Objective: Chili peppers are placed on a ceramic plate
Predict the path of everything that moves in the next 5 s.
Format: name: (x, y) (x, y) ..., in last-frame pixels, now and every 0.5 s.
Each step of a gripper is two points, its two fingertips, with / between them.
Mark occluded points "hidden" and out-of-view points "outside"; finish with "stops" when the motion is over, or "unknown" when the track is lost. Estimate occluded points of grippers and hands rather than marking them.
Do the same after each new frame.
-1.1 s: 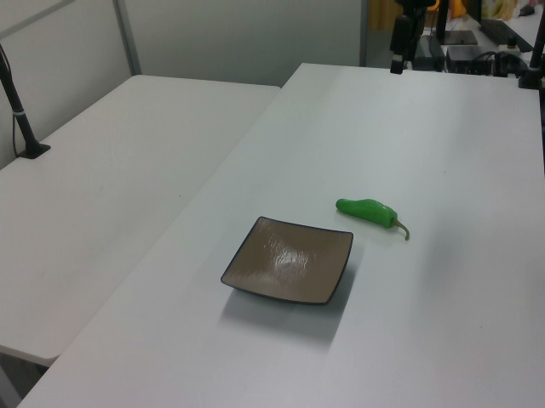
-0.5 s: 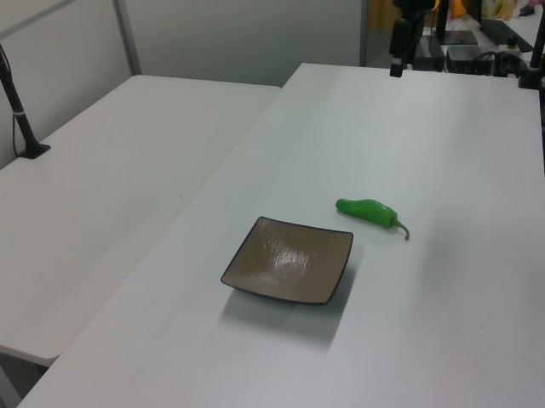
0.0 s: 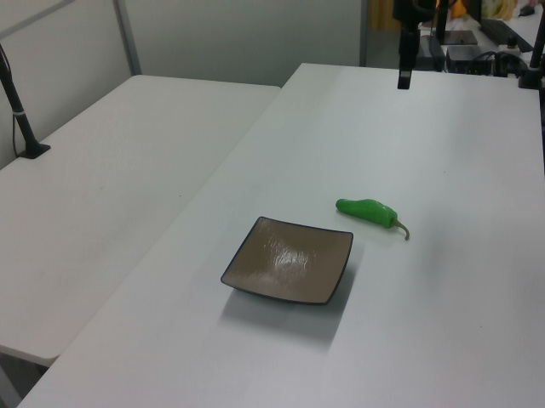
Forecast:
green chili pepper: (370, 212) (370, 212) (370, 212) (370, 212) (370, 212) (370, 212) (373, 214) (372, 207) (368, 172) (350, 161) (327, 193)
black robot gripper: (404, 88)/(405, 78) (408, 116)/(403, 101) (402, 154)/(397, 136) (389, 181)/(386, 163) (379, 206)/(376, 186) (376, 218)/(374, 203) (376, 218)/(375, 206) (376, 212)/(374, 201) (372, 176)/(372, 166) (353, 165)/(354, 156) (331, 196)/(333, 185)

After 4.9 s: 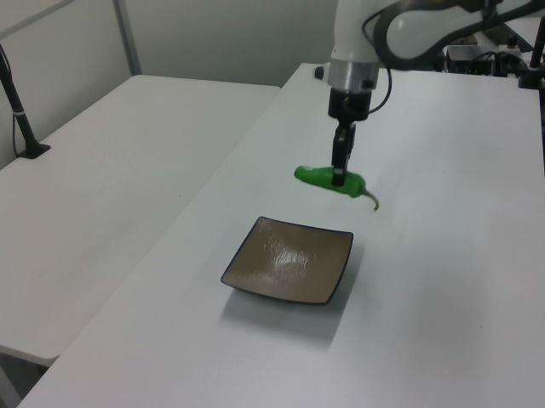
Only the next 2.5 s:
green chili pepper: (335, 182) (309, 220) (296, 240) (291, 253) stops
black robot gripper: (338, 184)/(340, 174) (313, 223)/(316, 212) (298, 240)/(303, 229) (290, 234)/(301, 219) (313, 179)/(326, 166) (365, 123)/(378, 110)

